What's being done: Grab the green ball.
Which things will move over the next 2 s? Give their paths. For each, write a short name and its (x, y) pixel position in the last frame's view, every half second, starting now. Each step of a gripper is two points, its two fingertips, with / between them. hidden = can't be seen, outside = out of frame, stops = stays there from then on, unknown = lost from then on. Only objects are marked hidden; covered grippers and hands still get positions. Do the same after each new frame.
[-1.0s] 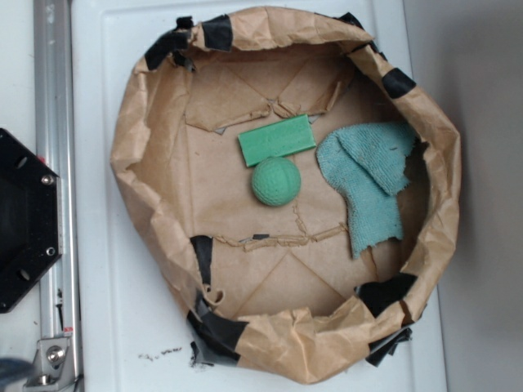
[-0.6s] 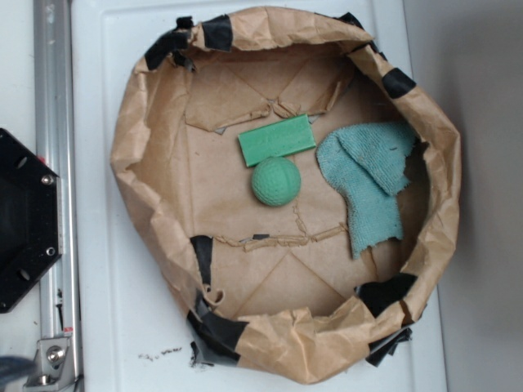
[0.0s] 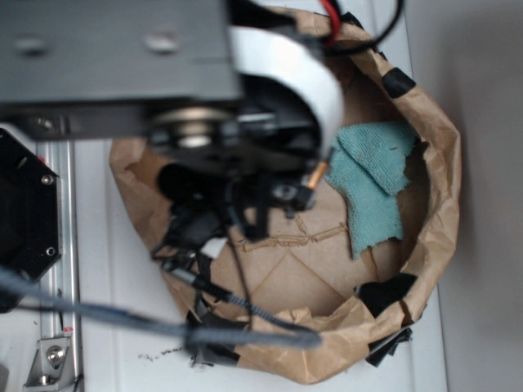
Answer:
black robot gripper: (208, 243)/(286, 127) (240, 206)/(312, 130) (245, 214)/(298, 149) (264, 205)/(296, 165) (266, 211)/(306, 160)

